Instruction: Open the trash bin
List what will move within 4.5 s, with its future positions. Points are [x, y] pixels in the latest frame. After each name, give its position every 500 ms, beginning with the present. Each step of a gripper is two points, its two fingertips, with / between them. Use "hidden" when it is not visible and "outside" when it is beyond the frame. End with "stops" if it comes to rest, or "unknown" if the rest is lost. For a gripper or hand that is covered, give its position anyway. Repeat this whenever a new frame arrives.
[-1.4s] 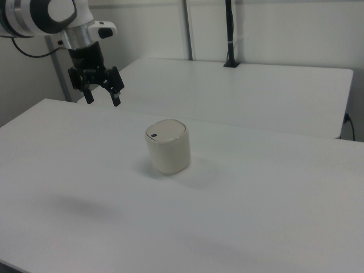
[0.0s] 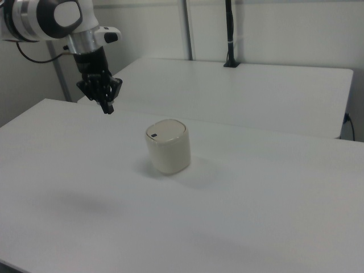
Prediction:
cream trash bin lid: [167, 130] [167, 130] [167, 130] [167, 130] [167, 130] [167, 128] [170, 122] [175, 113] stops
gripper: [112, 112]/[108, 112] [136, 111]/[133, 110] [149, 121]/[149, 121] [154, 130]/[154, 130] [156, 133]/[156, 133] [156, 134]/[156, 133] [146, 116]/[146, 116] [116, 109]/[115, 109] [117, 111]/[109, 111] [127, 106]/[102, 105]

